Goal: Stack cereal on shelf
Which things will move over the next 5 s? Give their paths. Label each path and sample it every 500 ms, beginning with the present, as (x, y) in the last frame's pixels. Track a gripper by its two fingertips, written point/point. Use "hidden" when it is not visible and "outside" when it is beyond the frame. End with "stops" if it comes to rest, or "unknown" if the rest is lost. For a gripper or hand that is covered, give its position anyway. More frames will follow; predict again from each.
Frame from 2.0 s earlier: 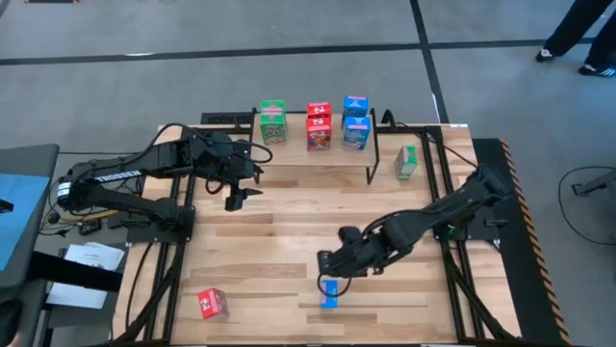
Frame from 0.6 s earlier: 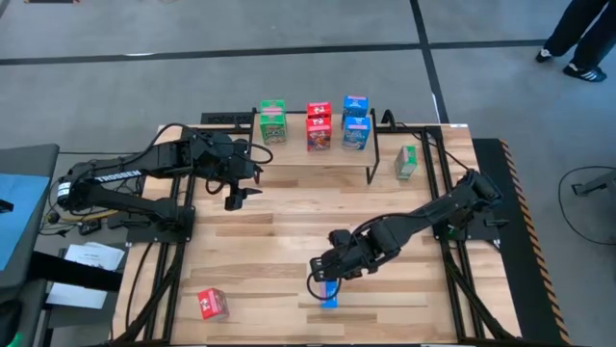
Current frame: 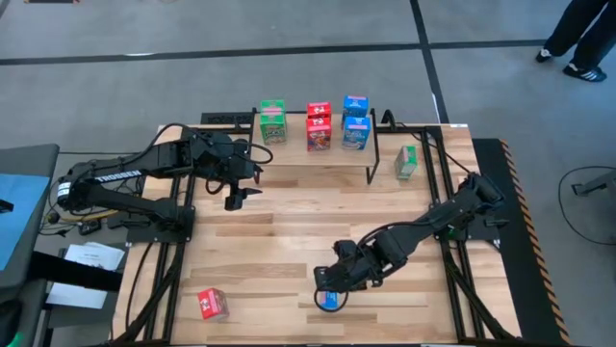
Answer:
blue cereal box: (329, 294) (329, 294) (329, 294) (329, 294) (329, 294) (329, 294) (328, 295) (322, 280) (322, 237) (326, 192) (328, 176)
robot's right gripper: (325, 290)/(340, 289) (319, 297)/(345, 296) (317, 298)/(343, 297) (318, 295)/(339, 294) (319, 295)/(337, 294) (320, 295)/(336, 294) (319, 296)/(332, 295) (312, 283)/(325, 279) (311, 243)/(320, 234) (328, 194)/(334, 184) (331, 176)/(335, 167)

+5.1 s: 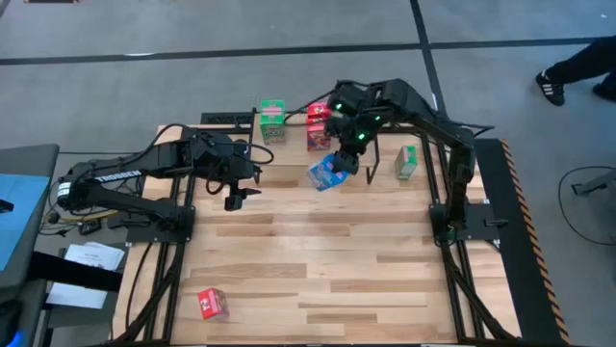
blue cereal box: (328, 173) (345, 138) (346, 141) (350, 184) (358, 204) (358, 209) (359, 210) (358, 212) stops
robot's right gripper: (333, 172)/(336, 162) (355, 142)/(357, 132) (357, 148)/(359, 137) (356, 187)/(358, 176) (363, 207)/(365, 197) (360, 211)/(361, 201) (361, 214)/(363, 203) (360, 216)/(361, 204) (361, 218)/(362, 204) (361, 199)/(365, 184) (367, 207)/(374, 194)

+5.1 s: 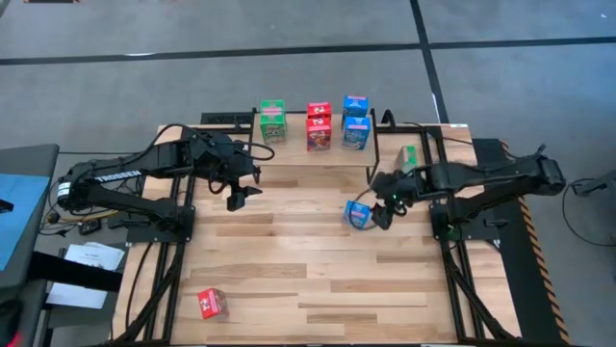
blue cereal box: (355, 215) (355, 215) (355, 213) (355, 213) (355, 213) (356, 210) (357, 184) (359, 157) (358, 150) stops
robot's left gripper: (261, 173)/(262, 191) (261, 173)/(262, 191) (261, 173)/(262, 191) (261, 173)/(262, 191) (261, 173)/(262, 191) (261, 173)/(262, 191) (261, 173)/(262, 191) (259, 161)/(263, 179) stops
robot's right gripper: (369, 212)/(376, 199) (367, 224)/(376, 204) (359, 221)/(368, 201) (356, 218)/(364, 203) (356, 216)/(362, 205) (356, 214)/(361, 203) (358, 190)/(361, 176) (361, 160)/(364, 147) (359, 155)/(362, 142) stops

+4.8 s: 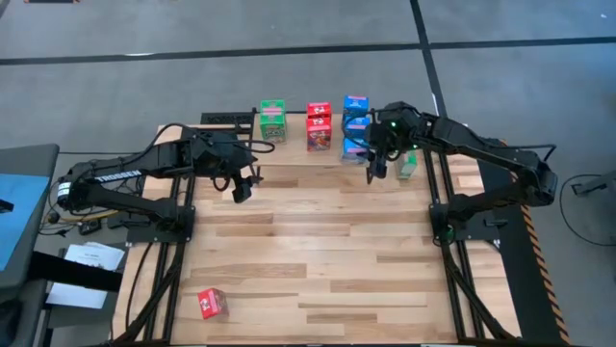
robot's right gripper: (356, 156)/(359, 142) (357, 156)/(361, 139) (362, 155)/(368, 138) (364, 163)/(371, 148) (357, 171)/(364, 157) (358, 165)/(367, 152) (353, 176)/(361, 162) (351, 169)/(360, 157) (350, 177)/(358, 164) (344, 190)/(349, 175) (338, 203)/(341, 186)

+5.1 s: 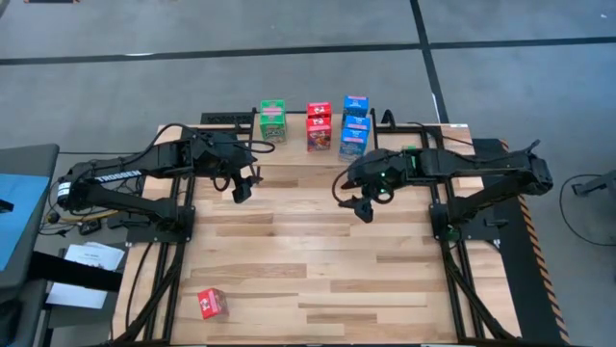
robot's left gripper: (258, 161)/(263, 178) (258, 161)/(263, 178) (260, 168)/(264, 185) (260, 207)/(262, 222) (250, 238)/(254, 250) (233, 266)/(241, 273) (207, 283)/(218, 290) (200, 282)/(201, 299) (214, 276)/(204, 296) (215, 283)/(200, 301) (214, 291)/(198, 307)
robot's right gripper: (338, 207)/(341, 189) (334, 219)/(336, 201) (332, 231)/(332, 213) (335, 241)/(334, 222) (340, 250)/(338, 230) (341, 251)/(338, 231) (341, 253)/(339, 233) (335, 254)/(334, 235) (330, 244)/(331, 225) (325, 231)/(328, 215) (325, 231)/(328, 215)

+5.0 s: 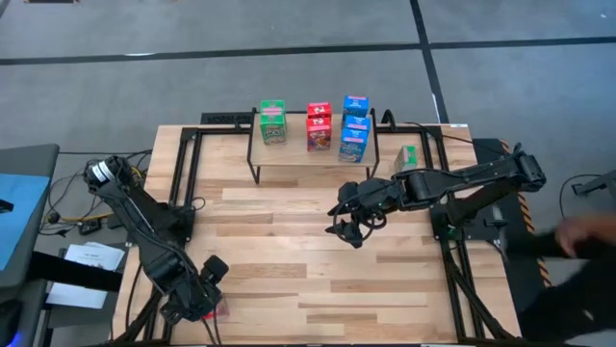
red cereal box: (213, 304) (214, 306) (214, 306) (214, 306) (214, 306) (216, 307) (218, 308) (230, 303) (258, 282) (286, 236) (294, 177)
robot's left gripper: (214, 291)/(198, 307) (216, 289)/(201, 306) (218, 286)/(203, 303) (216, 291)/(200, 307) (218, 291)/(202, 307) (219, 291)/(204, 307) (218, 293)/(206, 305) (226, 293)/(217, 305) (249, 272)/(245, 287) (274, 225)/(274, 239) (286, 158)/(288, 172)
robot's right gripper: (325, 231)/(328, 215) (325, 231)/(327, 215) (325, 233)/(327, 216) (325, 234)/(327, 217) (326, 236)/(328, 219) (326, 236)/(328, 219) (326, 236)/(328, 219) (323, 235)/(325, 218) (320, 233)/(320, 215) (326, 213)/(325, 194) (332, 192)/(332, 171)

